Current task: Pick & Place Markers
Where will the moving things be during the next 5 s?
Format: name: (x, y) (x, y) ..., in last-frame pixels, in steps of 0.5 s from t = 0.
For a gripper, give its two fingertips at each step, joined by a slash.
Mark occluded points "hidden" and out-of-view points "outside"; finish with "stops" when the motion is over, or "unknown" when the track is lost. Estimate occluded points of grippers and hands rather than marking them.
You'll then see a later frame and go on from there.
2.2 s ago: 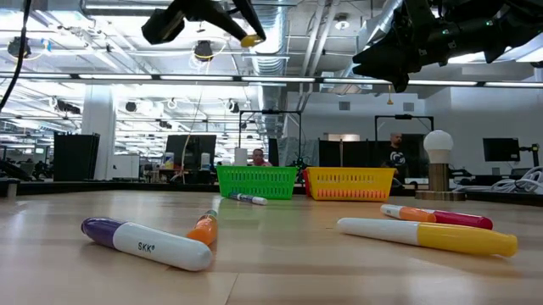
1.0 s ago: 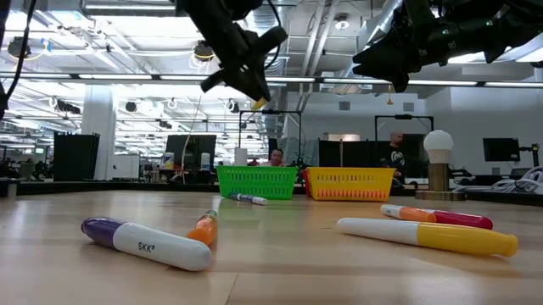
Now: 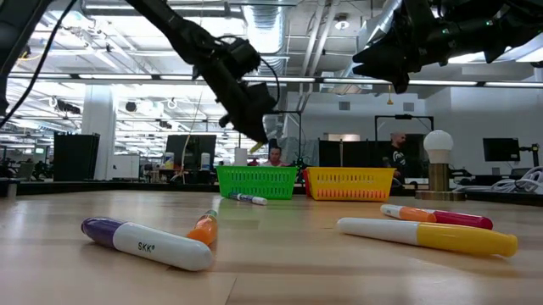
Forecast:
white marker with yellow cap: (261, 143) (258, 151) (255, 156) hidden hidden hidden hidden hidden hidden hidden hidden
robot's left gripper: (264, 141)/(266, 141) (260, 152)/(262, 151) (255, 160)/(257, 160) (256, 173)/(258, 172) (256, 173)/(261, 170) (262, 102)/(267, 96) (257, 51)/(264, 36) (253, 41)/(265, 17) (265, 6)/outside outside (63, 33)/outside

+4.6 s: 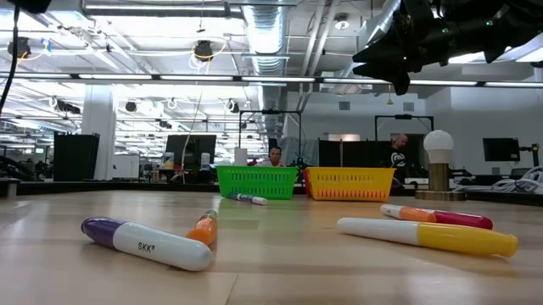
red Expo marker: (447, 218) (447, 218) (447, 218) (447, 218) (447, 218) (447, 218) (447, 218) (447, 218) (455, 218) (467, 218) (481, 217)
robot's left gripper: outside (40, 67)/(81, 26) (29, 75)/(52, 59) (48, 54)/(64, 38) (51, 53)/(65, 36) (54, 53)/(67, 36) (61, 52)/(74, 35) (63, 51)/(74, 35) (67, 51)/(79, 34) (68, 50)/(79, 34) (72, 50)/(83, 33)
robot's right gripper: (351, 62)/(351, 72) (354, 53)/(352, 66) outside outside (349, 103)/(354, 122) (395, 151)/(404, 163) (389, 169)/(399, 178) (386, 199)/(397, 205) (389, 200)/(400, 206) (390, 195)/(401, 202) (401, 186)/(411, 190)

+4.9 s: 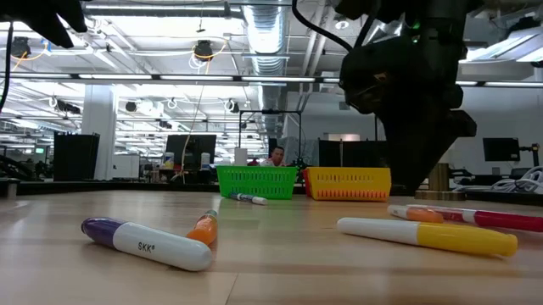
white marker with orange cap: (416, 213) (416, 213) (416, 213) (416, 213) (416, 213) (416, 213) (416, 213) (422, 214) (433, 214) (396, 172) (327, 101)
red Expo marker: (479, 217) (486, 216) (493, 216) (499, 215) (502, 215) (507, 214) (511, 213) (514, 212) (519, 211) (524, 211) (527, 211)
robot's left gripper: (72, 50)/(83, 33) (72, 49)/(84, 32) (73, 48)/(85, 31) (75, 48)/(86, 31) (76, 47)/(88, 30) (78, 46)/(90, 29) (78, 46)/(90, 29) (82, 45)/(93, 28) (82, 45)/(93, 27) (94, 42)/(106, 25) (101, 37)/(112, 18)
robot's right gripper: (399, 184)/(410, 188) (395, 189)/(406, 192) (391, 188)/(402, 191) (401, 198)/(414, 202) (395, 196)/(408, 201) (390, 195)/(403, 199) (392, 196)/(406, 199) (399, 228)/(413, 230) (405, 227)/(417, 227) (400, 214)/(403, 214) (296, 134)/(300, 138)

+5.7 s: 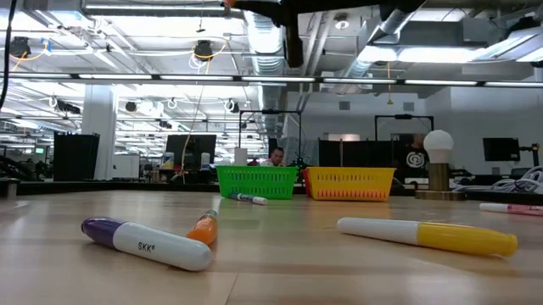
white marker with orange cap: (230, 2) hidden hidden hidden hidden hidden hidden hidden hidden (238, 21) (247, 63)
robot's left gripper: outside outside outside outside outside outside outside outside outside (246, 26)/(250, 20) (249, 64)/(251, 60)
robot's right gripper: outside/(220, 1) outside outside outside outside outside outside outside/(230, 15) outside/(254, 9) outside/(330, 8) (371, 13)/(367, 29)

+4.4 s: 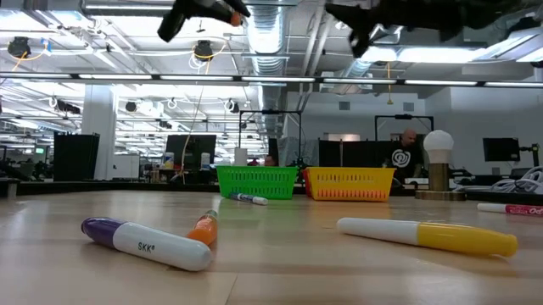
white marker with orange cap: (238, 15) (245, 58) (261, 99) (262, 141) (259, 162) (257, 162) hidden hidden hidden hidden hidden
robot's left gripper: (244, 21)/(248, 15) (250, 60)/(253, 56) (263, 97)/(265, 95) (273, 139)/(276, 138) (264, 163)/(266, 162) (265, 163)/(266, 161) (259, 171)/(261, 169) (258, 171)/(261, 169) (259, 163)/(264, 159) (269, 72)/(272, 63) (258, 25)/(262, 8)
robot's right gripper: outside/(323, 6) (368, 12)/(365, 28) (375, 39)/(375, 54) stops

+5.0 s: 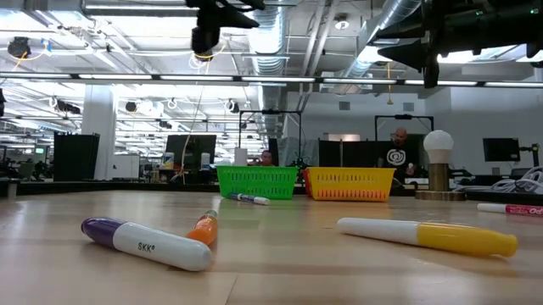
white marker with yellow cap: (427, 236) (427, 236) (427, 236) (427, 236) (427, 236) (427, 236) (427, 236) (427, 236) (424, 233) (420, 228) (401, 215)
robot's left gripper: (260, 26)/(263, 9) outside (190, 16)/outside (92, 78)/(104, 56) outside/(7, 89) outside outside outside outside outside outside
robot's right gripper: (374, 38)/(375, 53) (384, 16)/(378, 33) outside outside outside (427, 38)/(409, 96) (415, 102)/(412, 148) (415, 156)/(416, 181) (446, 272)/(446, 260) (464, 267)/(462, 262) (431, 241)/(430, 240)

